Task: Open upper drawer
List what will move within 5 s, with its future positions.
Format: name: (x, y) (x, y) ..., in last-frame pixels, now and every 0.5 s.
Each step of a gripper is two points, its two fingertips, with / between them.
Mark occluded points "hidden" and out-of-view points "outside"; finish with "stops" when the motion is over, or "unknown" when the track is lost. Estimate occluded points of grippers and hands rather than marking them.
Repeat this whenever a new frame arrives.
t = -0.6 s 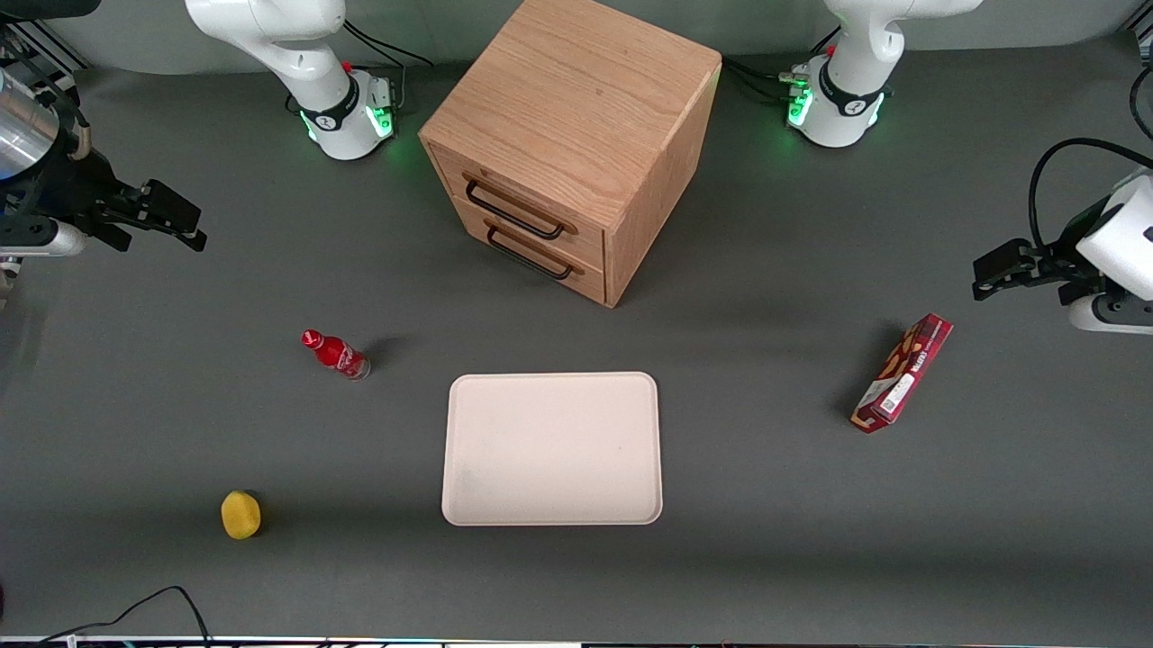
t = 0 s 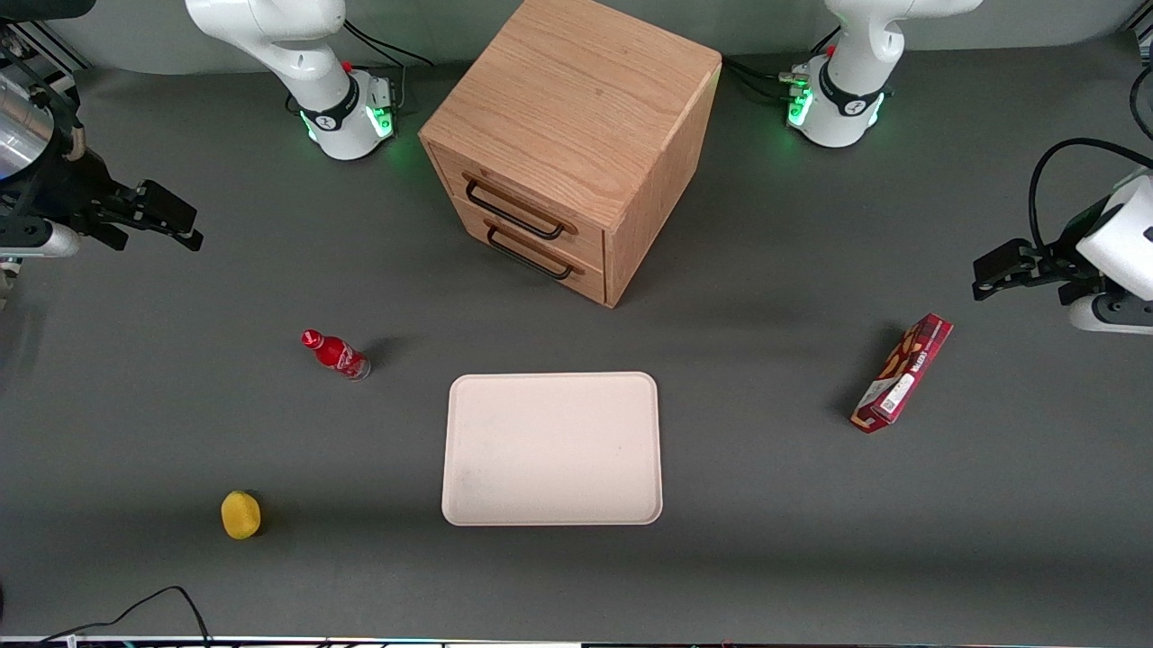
wooden upper drawer with black handle: (559, 144) (559, 144) (559, 144) (559, 144) (559, 144) (559, 144) (559, 144) (548, 161) (537, 180) (526, 198) (509, 223)
gripper: (128, 245)/(197, 245) (231, 220)/(301, 203) (362, 218)/(411, 168) (432, 238)/(465, 186) (472, 240)/(503, 191) (480, 253)/(507, 205) (486, 257)/(512, 209) (485, 263)/(511, 215) (463, 291)/(489, 242) (436, 325)/(463, 275) (414, 358)/(440, 308)

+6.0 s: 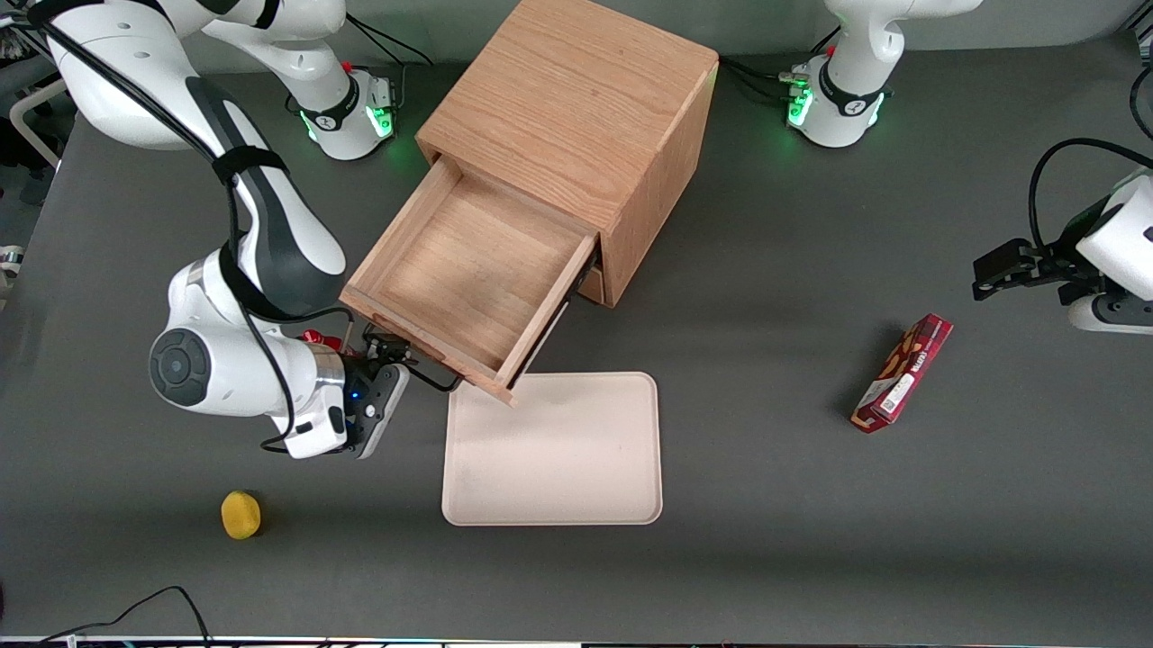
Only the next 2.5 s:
gripper: (387, 417)/(413, 365) (383, 417)/(408, 365) (351, 412)/(378, 356) (283, 338)/(335, 286) (182, 269)/(254, 254) (148, 252)/(215, 255)

